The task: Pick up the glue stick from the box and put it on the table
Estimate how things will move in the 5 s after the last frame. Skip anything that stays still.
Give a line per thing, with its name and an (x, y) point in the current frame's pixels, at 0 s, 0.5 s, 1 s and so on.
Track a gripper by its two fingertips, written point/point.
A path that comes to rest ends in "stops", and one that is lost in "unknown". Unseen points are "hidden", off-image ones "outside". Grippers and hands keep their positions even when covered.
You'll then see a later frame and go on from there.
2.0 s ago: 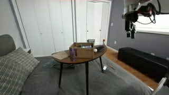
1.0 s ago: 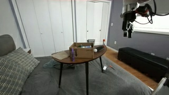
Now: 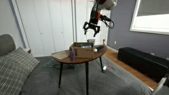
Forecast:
glue stick with orange cap: (75, 48) (75, 48) (75, 48) (75, 48) (75, 48) (75, 48) (75, 48) (75, 48) (75, 48) (75, 46) (78, 37)
gripper: (94, 37)/(86, 35) (90, 39)/(82, 37) (90, 39)/(82, 37) (86, 43)/(78, 41) (82, 46)/(76, 44) (80, 47)/(75, 46) (79, 48)/(74, 47) (77, 50)/(73, 49) (76, 50)/(73, 49) (76, 47)/(74, 46) (79, 38)/(77, 37)

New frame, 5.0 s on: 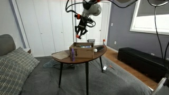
glue stick with orange cap: (78, 37) (84, 30) (90, 27) (98, 31) (102, 34) (103, 35) (105, 35) (106, 36) (104, 38) (103, 39) (103, 41)
gripper: (79, 38)/(77, 37) (84, 29)/(82, 28) (90, 26)/(89, 26) (98, 30)/(97, 29) (103, 35)/(102, 34) (103, 35)/(102, 34) (105, 35)/(105, 34) (106, 36)/(105, 35) (104, 37)/(103, 37) (102, 39)/(102, 38) (102, 39)/(102, 39)

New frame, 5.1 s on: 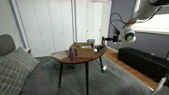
gripper: (102, 40)/(102, 39) (103, 42)/(102, 41) (103, 42)/(103, 41) (104, 42)/(104, 41) (104, 43)/(104, 43) (104, 43)/(104, 43) (105, 44)/(105, 42) (105, 42)/(105, 41) (106, 39)/(106, 37) (115, 39)/(112, 36) (121, 34)/(117, 30)

